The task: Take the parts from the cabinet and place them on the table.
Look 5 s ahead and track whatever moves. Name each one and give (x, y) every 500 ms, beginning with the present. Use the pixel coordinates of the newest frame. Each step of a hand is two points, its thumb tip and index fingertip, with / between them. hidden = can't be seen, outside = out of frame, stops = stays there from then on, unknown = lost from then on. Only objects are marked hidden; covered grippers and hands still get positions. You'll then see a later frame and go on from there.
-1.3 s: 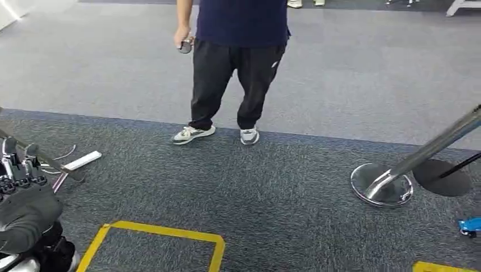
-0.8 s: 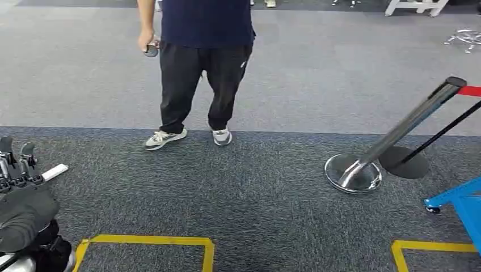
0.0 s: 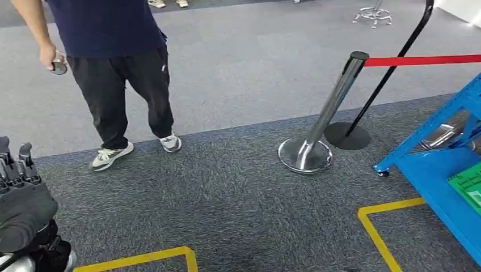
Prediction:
left robot hand: (39, 179)/(26, 145) (38, 179)/(25, 145) (38, 179)/(24, 145) (35, 178)/(21, 144) (28, 186)/(12, 152) (15, 203)/(1, 178) (14, 205)/(1, 181) (14, 205)/(1, 180) (14, 205)/(1, 179) (13, 206)/(1, 181) (12, 209)/(0, 185)

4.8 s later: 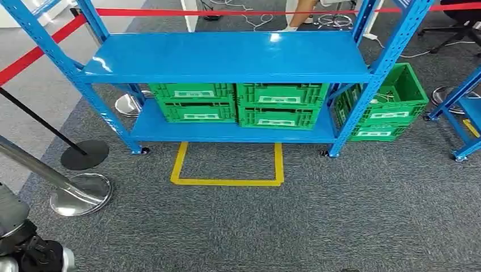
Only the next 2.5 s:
left robot hand: (13, 208)/(1, 184) (11, 210)/(0, 187) (19, 215)/(3, 206) (27, 220)/(5, 225) (34, 223)/(8, 240) outside

